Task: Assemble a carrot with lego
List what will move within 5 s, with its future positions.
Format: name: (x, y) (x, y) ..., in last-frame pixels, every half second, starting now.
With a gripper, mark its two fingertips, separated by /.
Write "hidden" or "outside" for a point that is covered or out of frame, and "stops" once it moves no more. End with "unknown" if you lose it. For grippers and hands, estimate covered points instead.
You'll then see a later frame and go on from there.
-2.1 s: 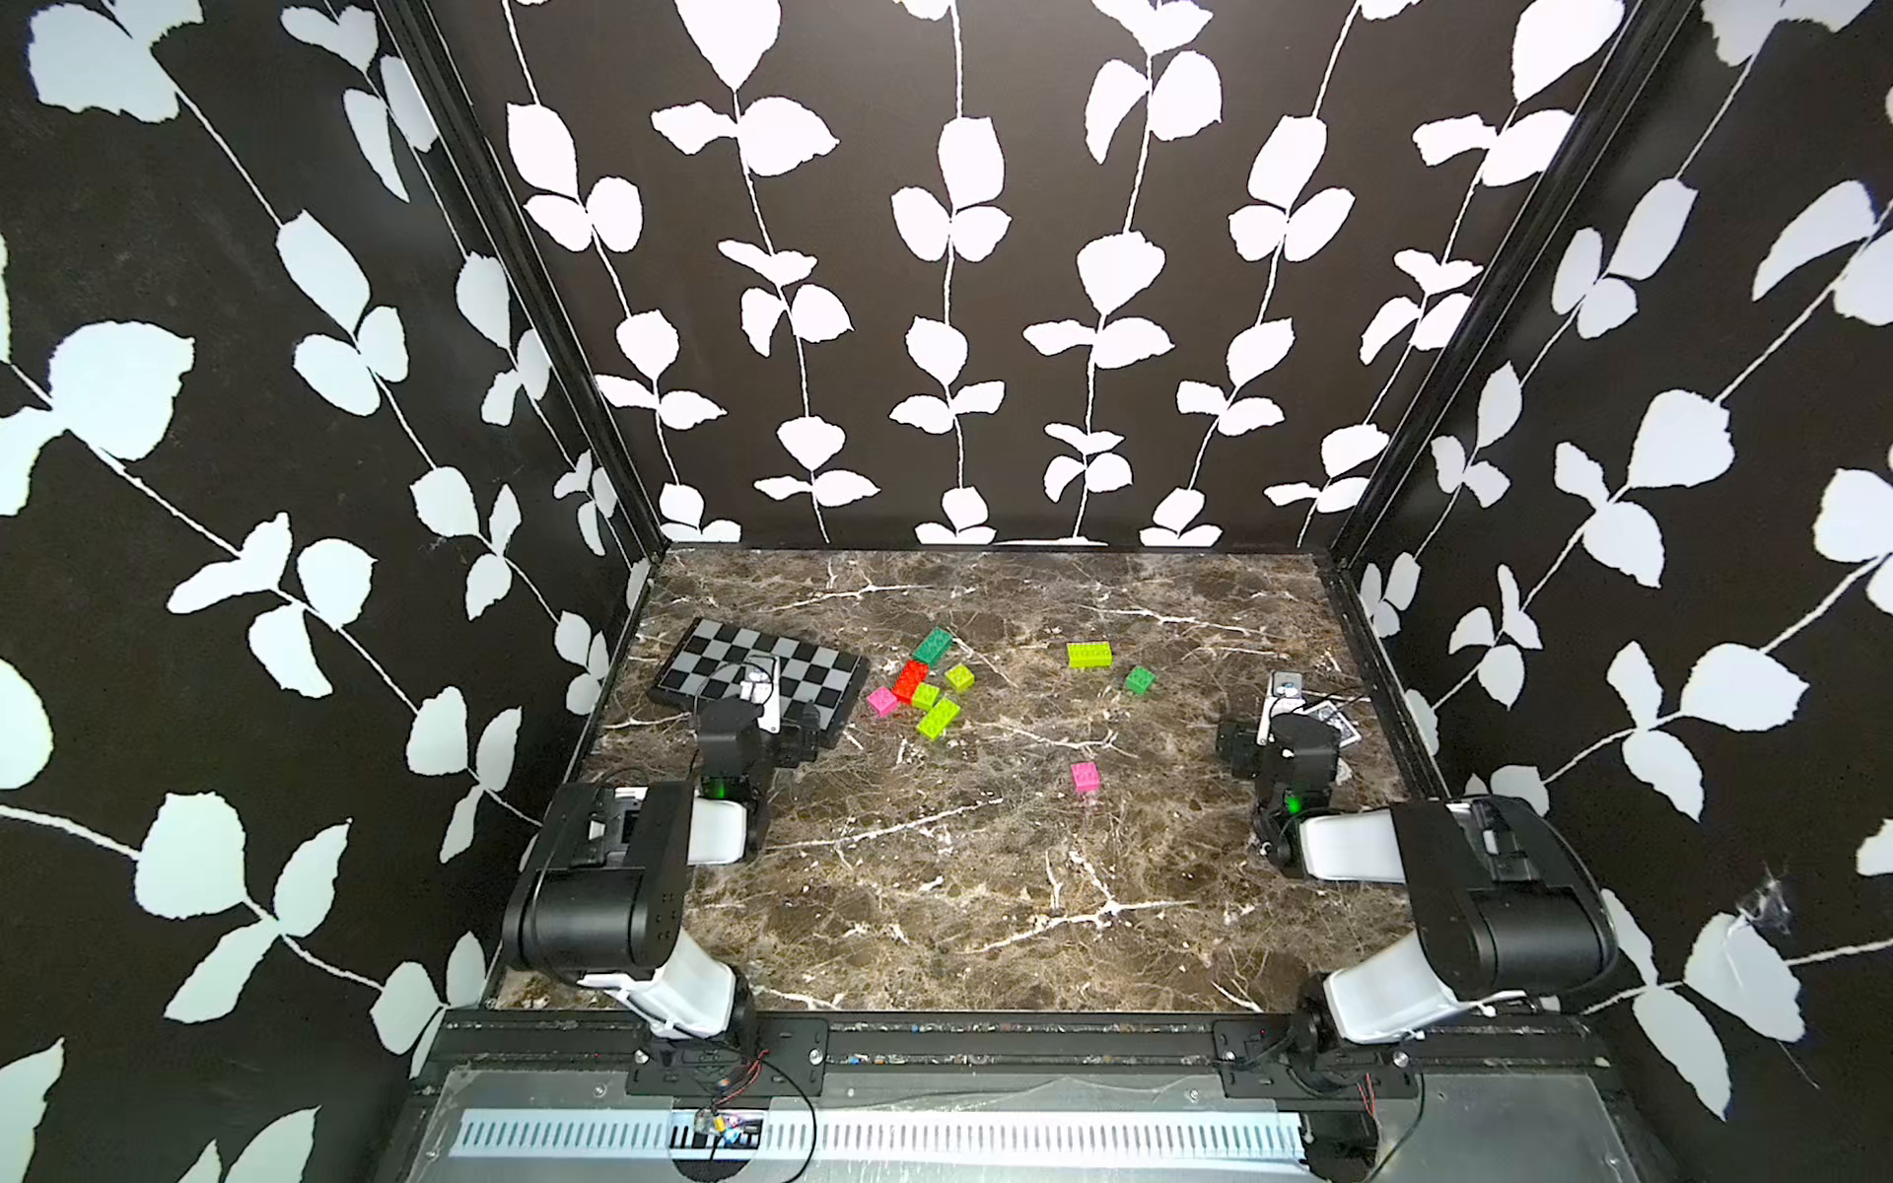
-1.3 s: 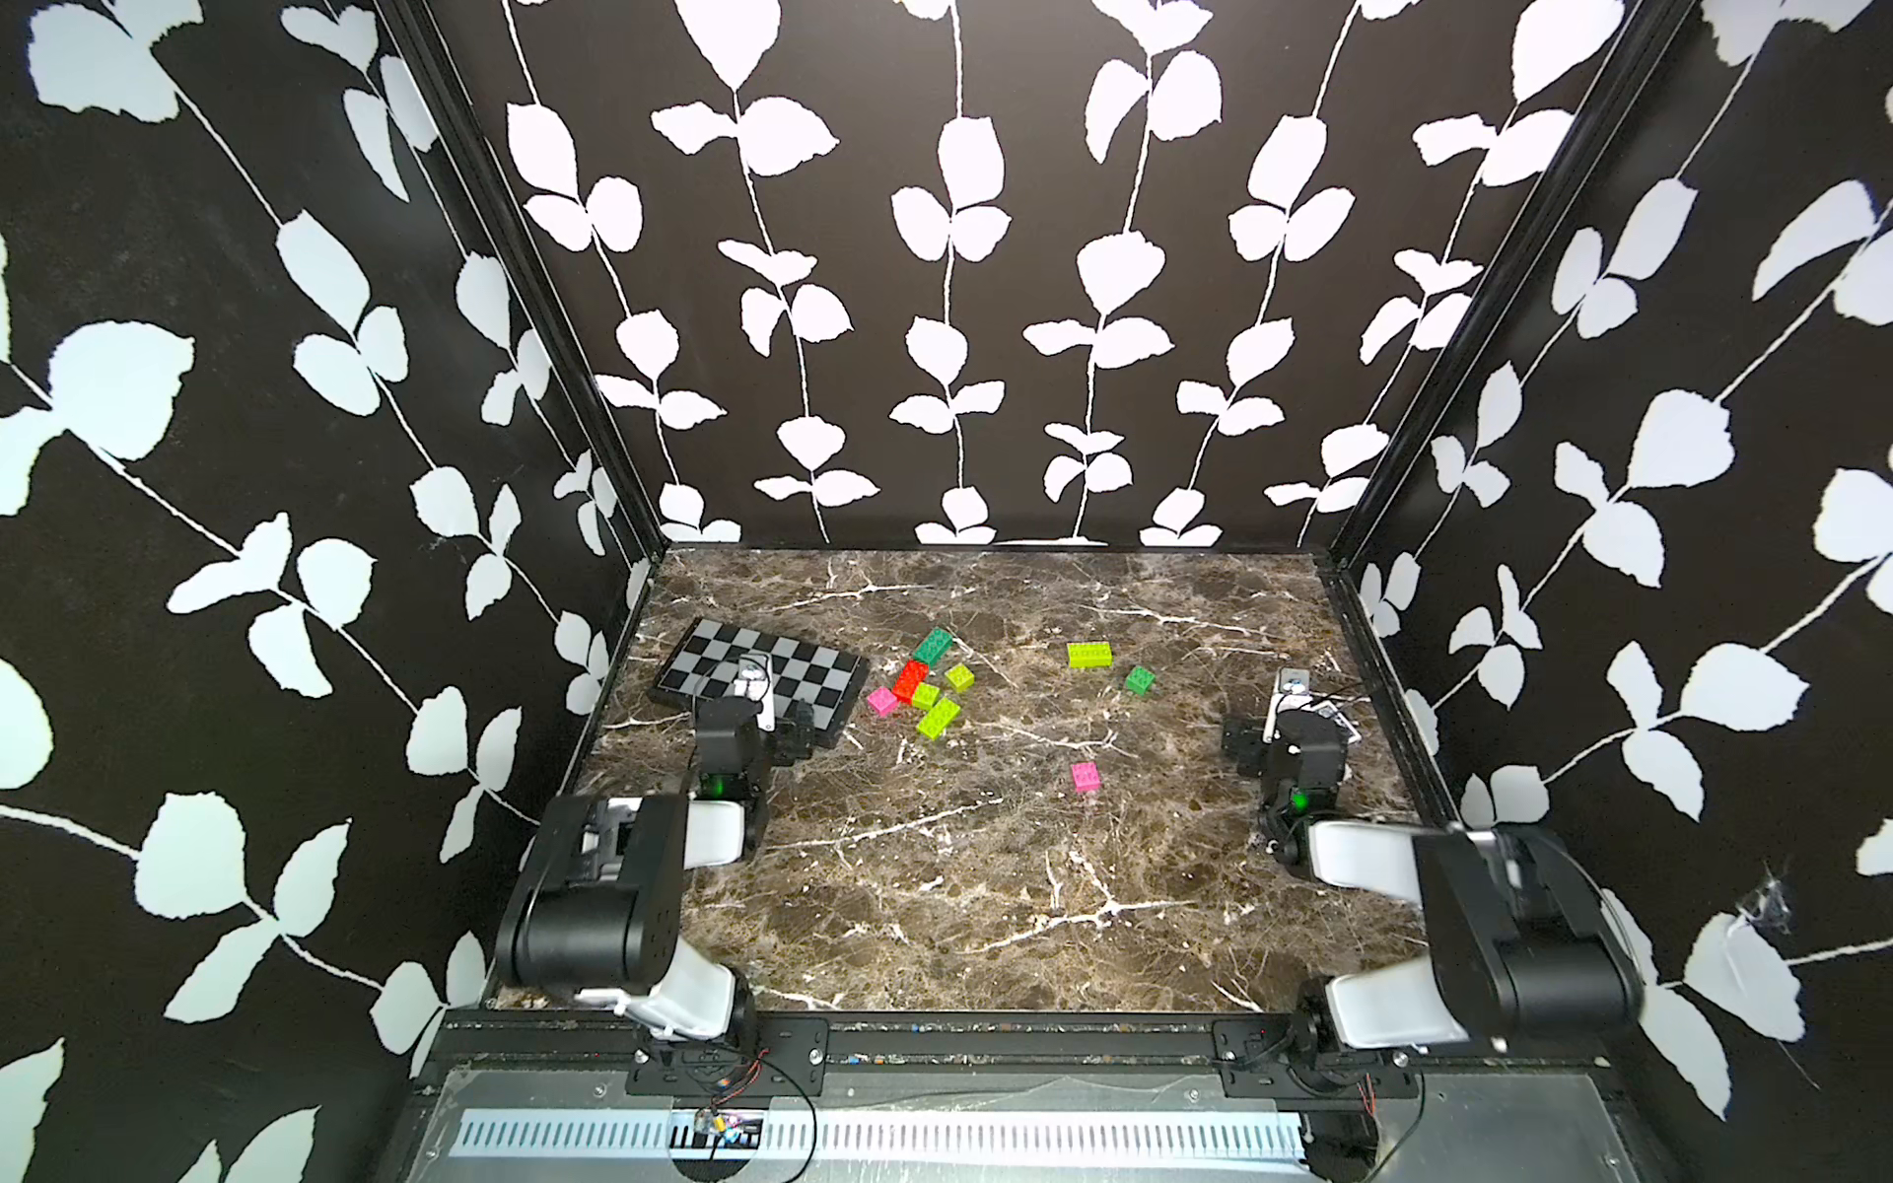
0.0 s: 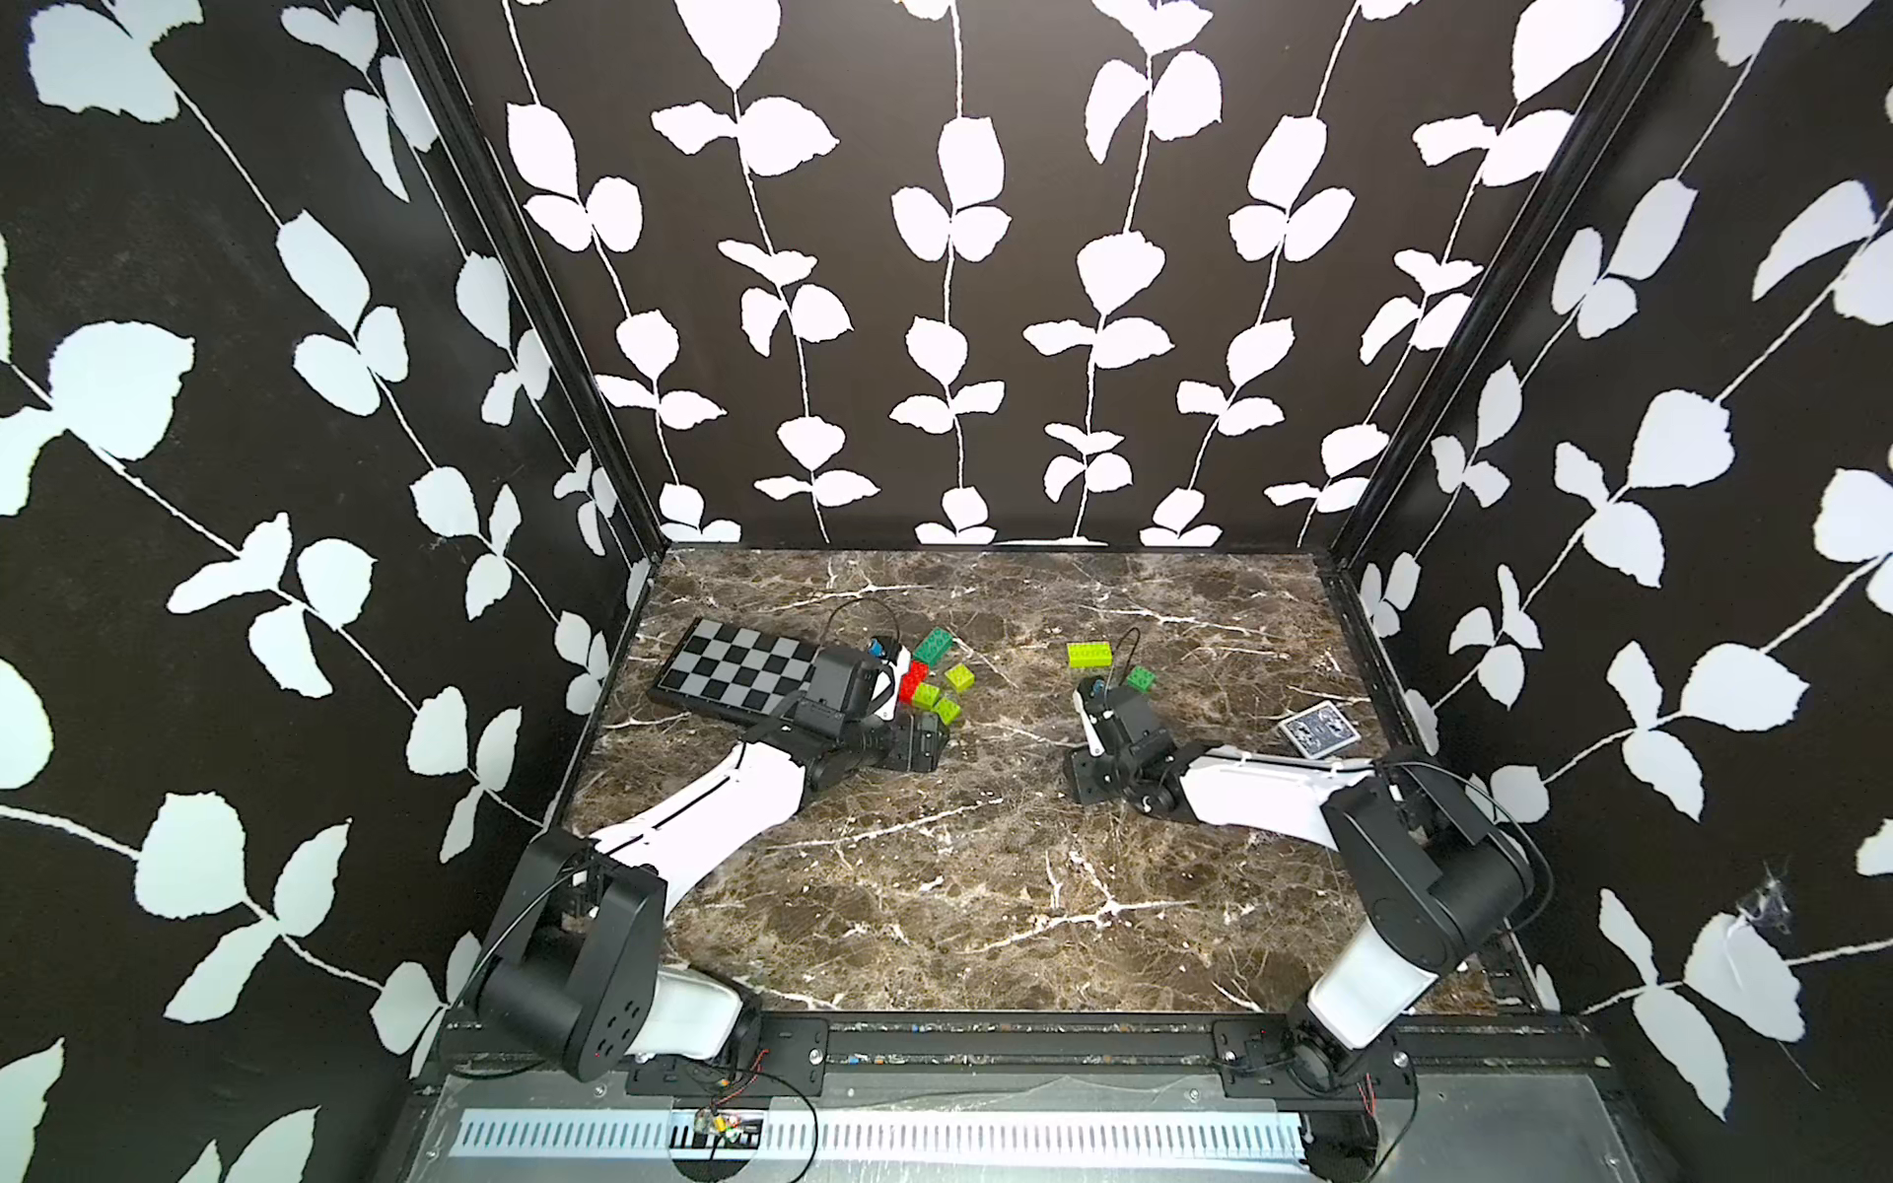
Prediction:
left gripper: (943, 760)/(946, 731) (938, 763)/(941, 733) (920, 754)/(923, 713) (920, 756)/(923, 713) (920, 757)/(923, 713) (927, 760)/(930, 717) (929, 760)/(932, 719) (929, 771)/(932, 729) (924, 785)/(927, 743) stops
right gripper: (1074, 793)/(1074, 763) (1074, 796)/(1074, 769) (1023, 810)/(1023, 781) (1063, 771)/(1069, 735) (1102, 731)/(1114, 690) (1121, 699)/(1127, 669) (1121, 686)/(1127, 662) (1103, 725)/(1109, 699) (1041, 805)/(1042, 776) (1030, 819)/(1032, 792) (1029, 819)/(1032, 793)

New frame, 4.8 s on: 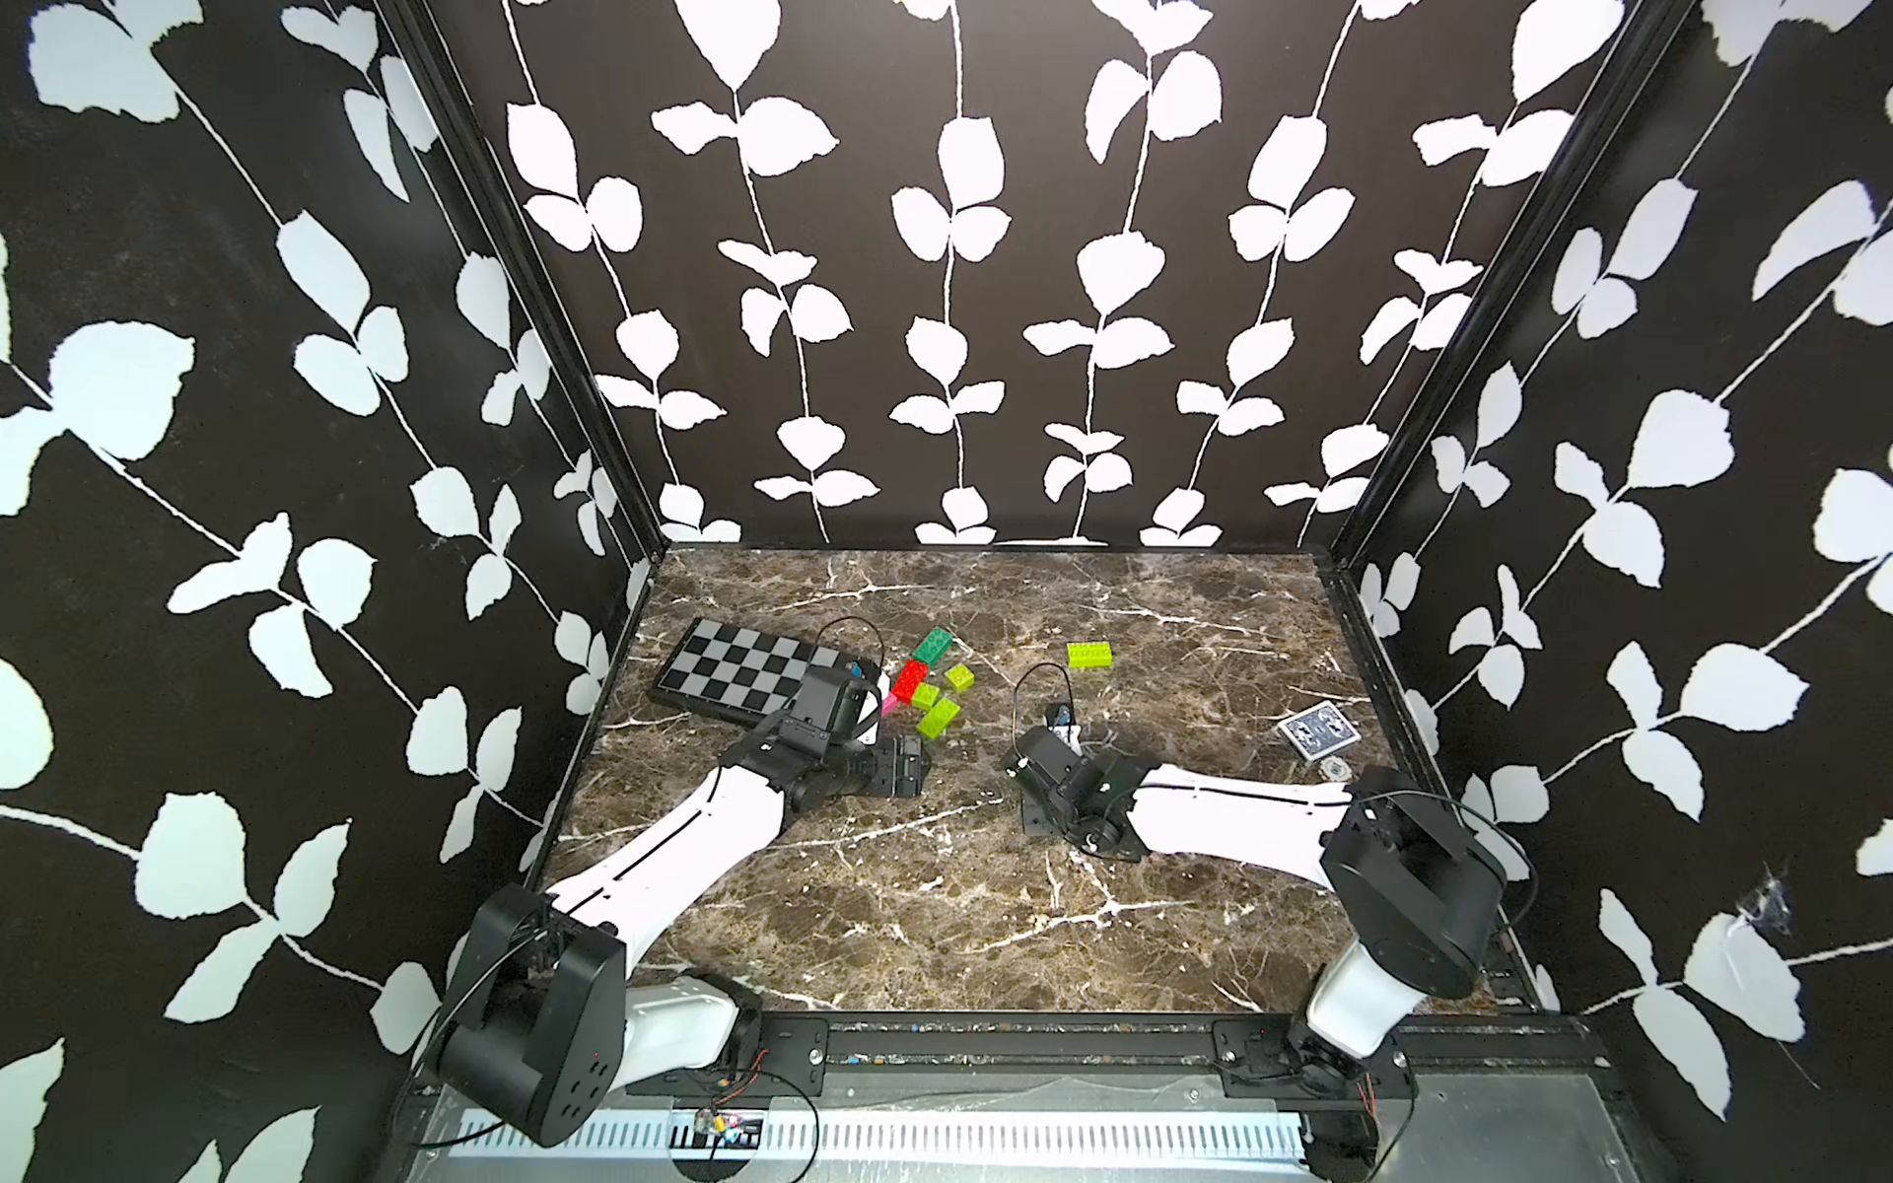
small pink lego brick: hidden hidden hidden hidden (1050, 804) (1050, 804) (1050, 804) (1050, 804) (1050, 804) (1012, 813) (1012, 813)
small green lego brick: hidden hidden hidden hidden (1050, 796) (1050, 796) (1050, 796) (1050, 796) (1050, 796) (1012, 804) (1012, 804)
long dark green lego brick: (932, 645) (932, 645) (932, 645) (932, 645) (932, 645) hidden hidden hidden (935, 657) (923, 728) hidden
left gripper: (920, 790)/(923, 748) (920, 790)/(923, 748) (920, 793)/(923, 751) (920, 793)/(923, 751) (930, 762)/(935, 725) (927, 693)/(949, 682) (920, 649)/(951, 658) (920, 642)/(948, 654) (923, 668)/(945, 664) (917, 757)/(929, 739) (974, 801)/(984, 782)
right gripper: (1029, 819)/(1032, 793) (1029, 819)/(1032, 793) (1029, 819)/(1032, 793) (1029, 819)/(1032, 793) (1038, 793)/(1039, 755) (1062, 775)/(1064, 731) (1068, 778)/(1071, 736) (1068, 793)/(1071, 750) (1053, 803)/(1054, 773) (1000, 813)/(1003, 793) (1067, 775)/(1062, 755)

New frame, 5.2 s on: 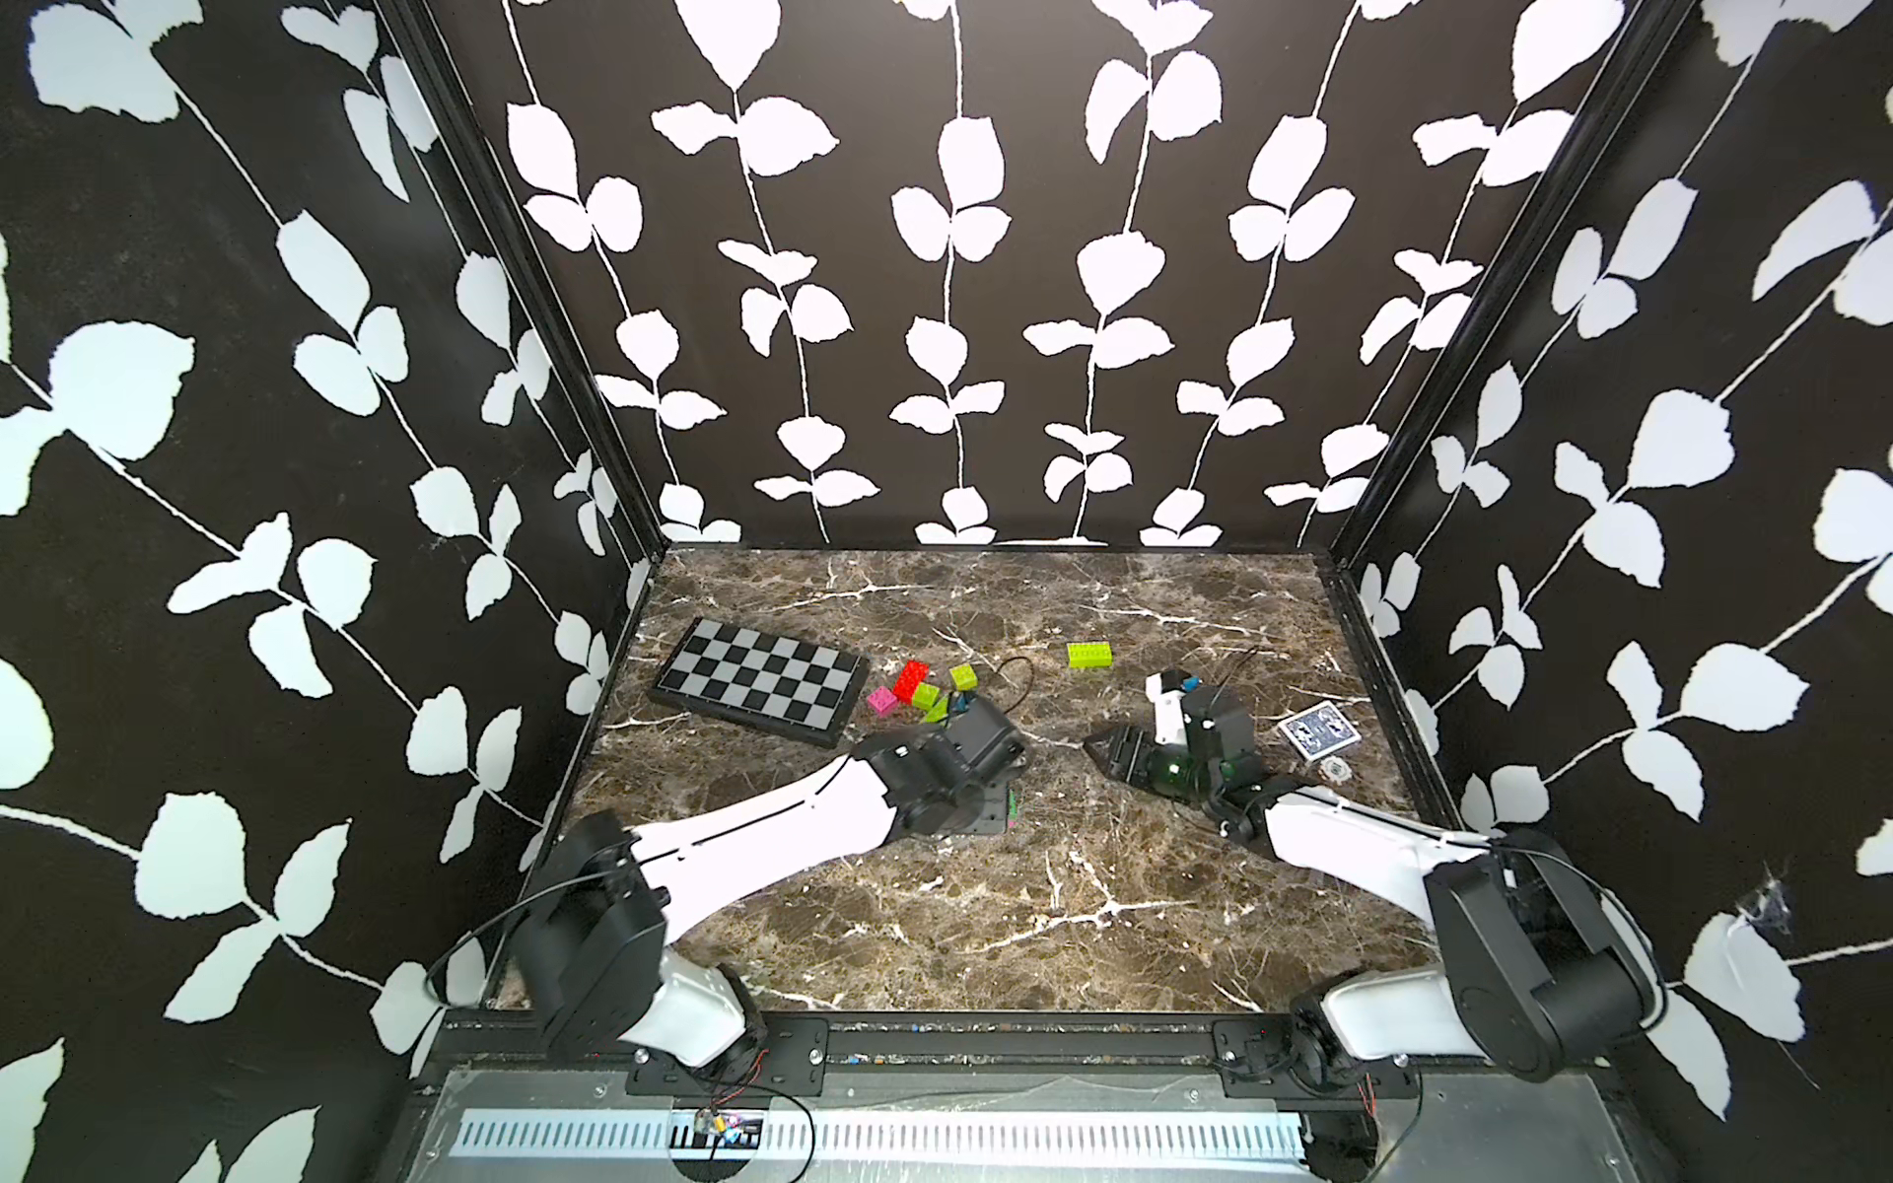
left gripper: (997, 819)/(1006, 799) (1004, 818)/(1011, 792) (1011, 816)/(1017, 785) (1017, 816)/(1023, 784) (1017, 816)/(1023, 784) (1016, 816)/(1022, 784) (1013, 816)/(1019, 784) (1017, 815)/(1022, 783) (1023, 812)/(1026, 780) (1019, 808)/(1023, 777) (1006, 797)/(1017, 760)
right gripper: (1094, 760)/(1085, 739) (1104, 767)/(1097, 746) (1114, 774)/(1108, 753) (1115, 781)/(1106, 760) (1115, 783)/(1106, 765) (1115, 787)/(1106, 770) (1116, 793)/(1107, 775) stops

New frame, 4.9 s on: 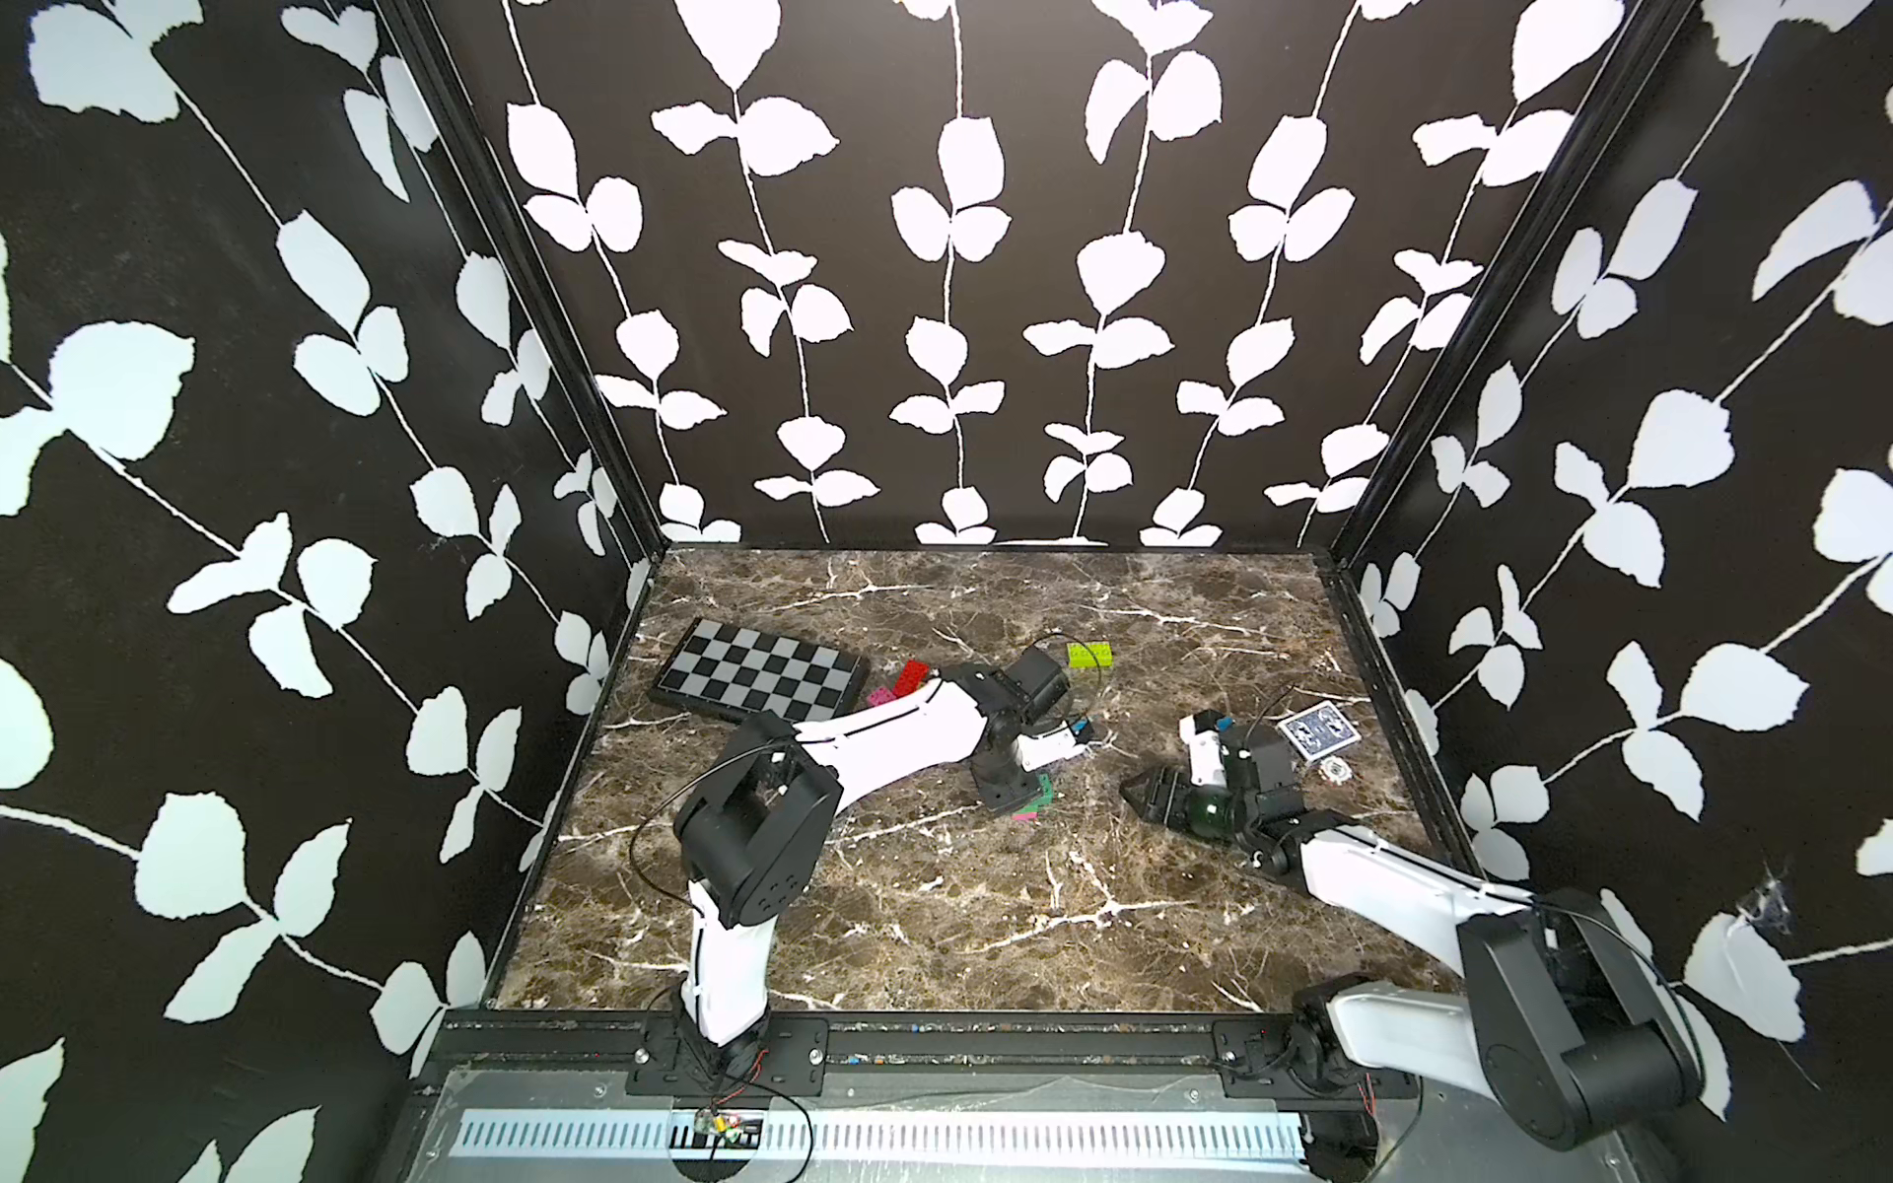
long lime lego brick: (1088, 654) (1088, 654) (1088, 654) (1088, 654) (1076, 662) (1073, 663) (1071, 665) (1069, 661) (1053, 684) (1017, 760) (1017, 775)
left gripper: (1012, 810)/(1021, 772) (982, 743)/(1004, 711) (970, 716)/(997, 685) (970, 716)/(997, 683) (966, 725)/(996, 690) (961, 729)/(990, 694) (958, 736)/(988, 701) (945, 746)/(970, 713) (909, 759)/(929, 723) (891, 758)/(905, 719) (893, 762)/(908, 721)
right gripper: (1130, 801)/(1121, 781) (1128, 785)/(1115, 749) (1106, 729)/(1094, 692) (1071, 648)/(1065, 618) (1061, 658)/(1054, 634) (1069, 676)/(1059, 652) (1074, 686)/(1062, 657) (1075, 678)/(1067, 652) (1060, 702)/(1065, 674) (1029, 777)/(1029, 748) (1029, 788)/(1027, 761)

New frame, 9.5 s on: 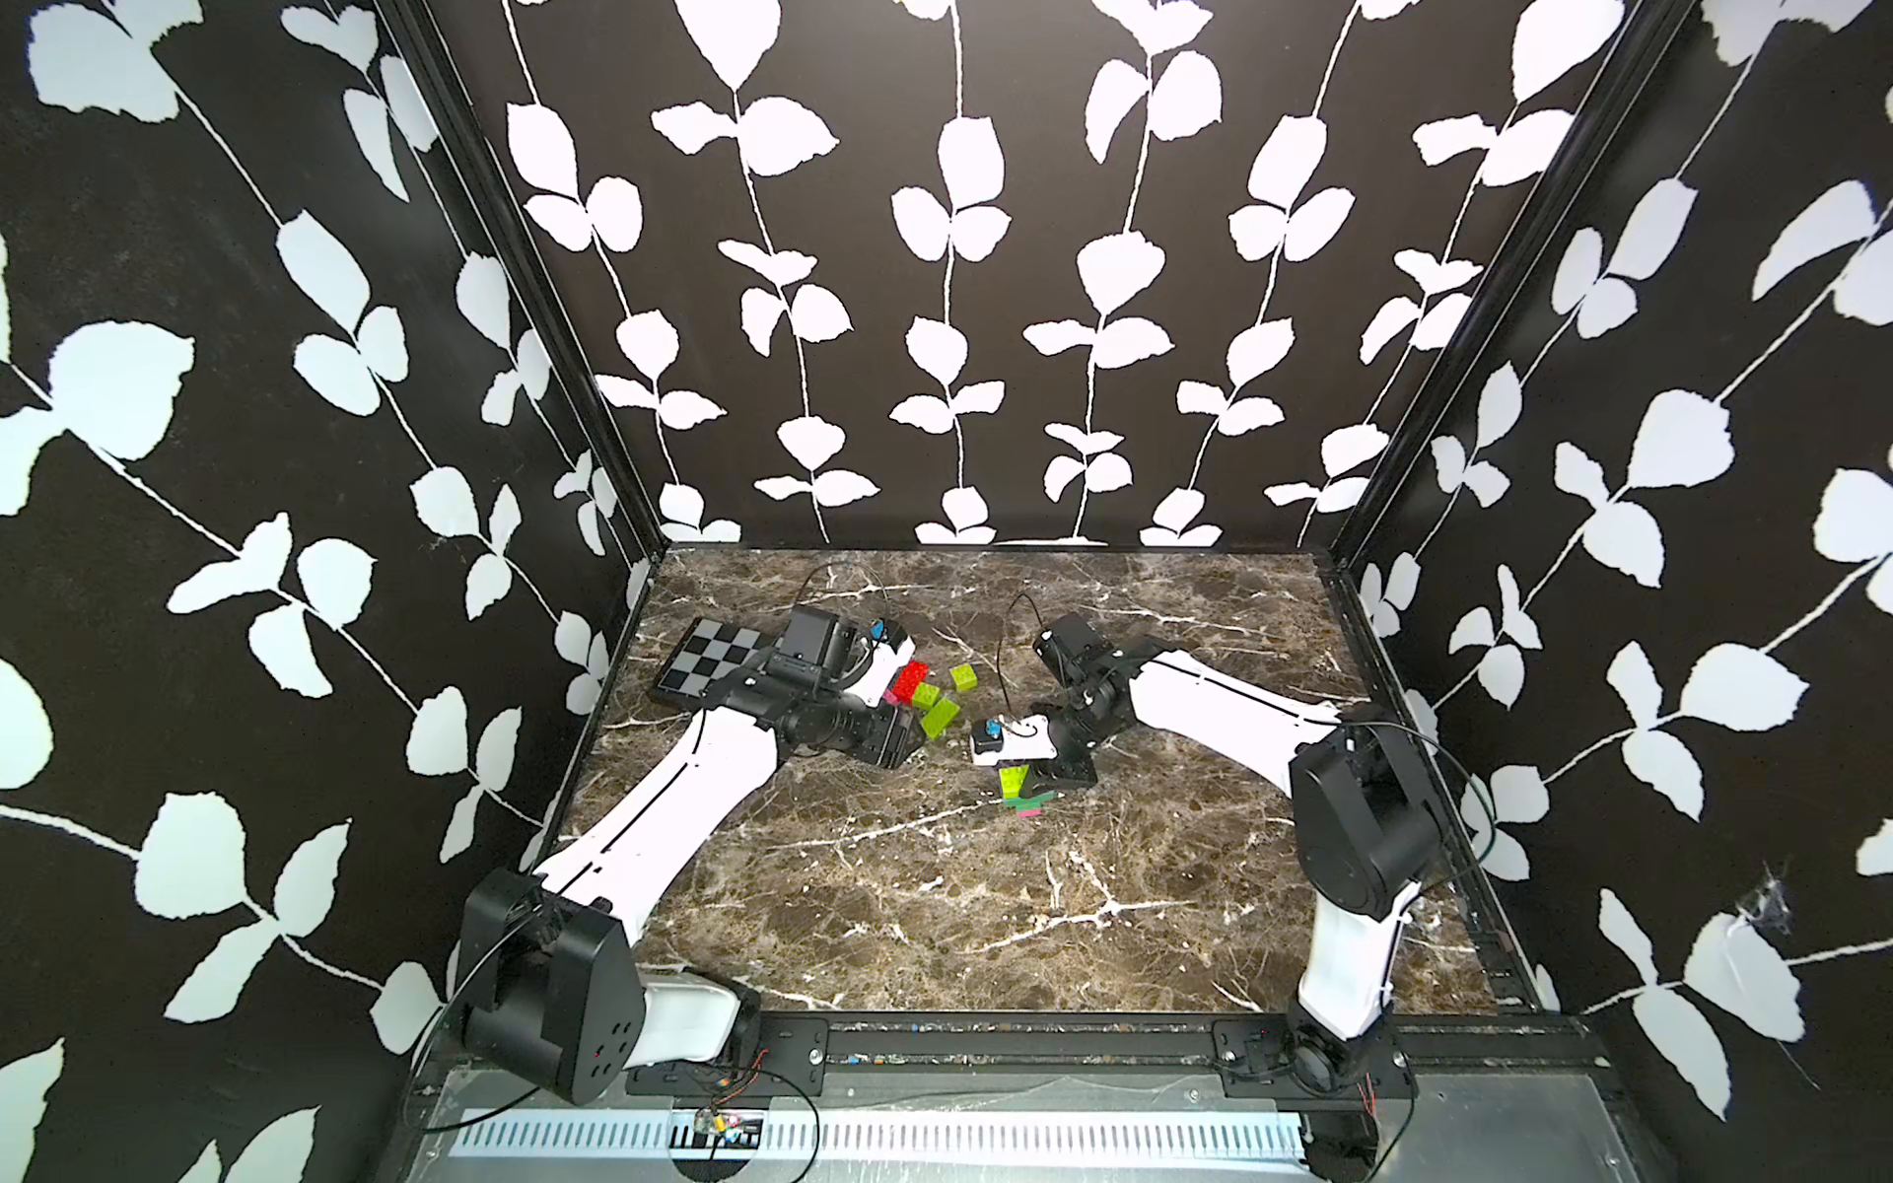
red lego brick: (908, 680) (908, 680) (908, 680) (908, 680) (908, 680) (908, 680) (908, 680) (908, 680) (903, 685) (902, 686) (940, 653)
left gripper: (896, 766)/(917, 728) (893, 769)/(913, 731) (890, 773)/(908, 734) (884, 778)/(902, 739) (884, 781)/(899, 739) (884, 778)/(902, 739) (891, 728)/(917, 712) (898, 678)/(932, 686) (894, 675)/(925, 685) (893, 677)/(920, 686) (926, 671)/(944, 653)
right gripper: (1029, 790)/(1026, 763) (1028, 789)/(1025, 762) (1027, 787)/(1024, 761) (1026, 787)/(1023, 760) (1026, 787)/(1023, 760) (1029, 796)/(1026, 763) (1058, 781)/(1036, 747) (1086, 766)/(1045, 731) (1089, 763)/(1045, 728) (1086, 763)/(1042, 728) (1139, 748)/(1114, 703)

